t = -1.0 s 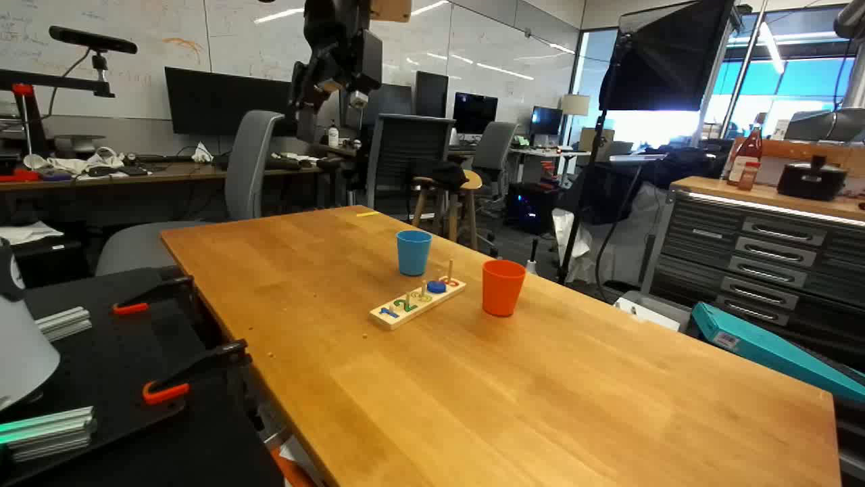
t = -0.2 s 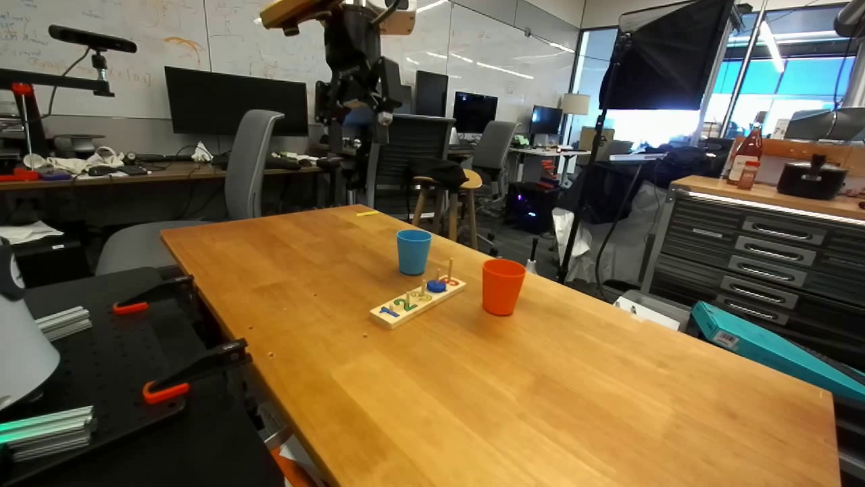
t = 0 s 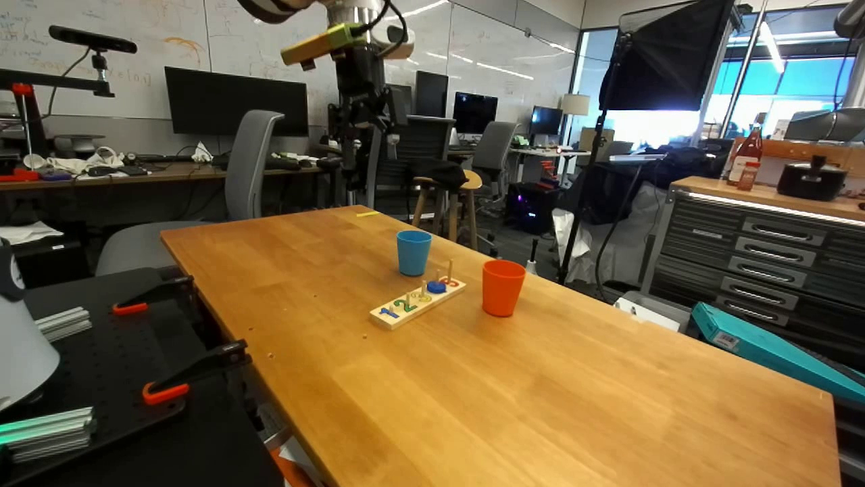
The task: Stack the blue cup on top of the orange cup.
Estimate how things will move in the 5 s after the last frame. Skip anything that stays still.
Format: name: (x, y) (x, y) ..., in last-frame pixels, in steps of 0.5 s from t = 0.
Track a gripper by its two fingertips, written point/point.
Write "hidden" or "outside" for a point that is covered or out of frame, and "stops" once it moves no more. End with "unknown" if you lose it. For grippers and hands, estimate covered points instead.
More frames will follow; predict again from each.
blue cup: (414, 253) (414, 253) (414, 253) (414, 253) (415, 252) (422, 249) (458, 221) (500, 210) (510, 224) (498, 244) (502, 242)
gripper: (390, 160)/(351, 166) (400, 199)/(368, 199) (412, 223)/(382, 221) (423, 237)/(393, 235) (413, 250)/(397, 248) (409, 251)/(408, 250) (444, 223)/(442, 223) (502, 204)/(500, 204) (496, 237)/(494, 237) (487, 248)/(485, 248) (490, 246)/(488, 246)

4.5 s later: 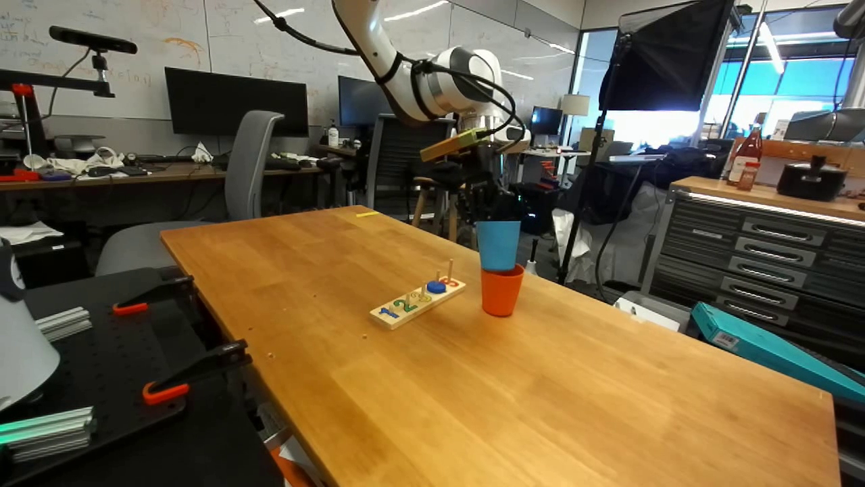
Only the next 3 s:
blue cup: (497, 245) (502, 242) (507, 242) (506, 265) (506, 276) stops
gripper: (487, 248)/(485, 248) (490, 245)/(488, 246) (496, 241)/(493, 241) (512, 237)/(488, 240) (492, 204)/(459, 205) (460, 150)/(426, 149) (453, 141)/(419, 140)

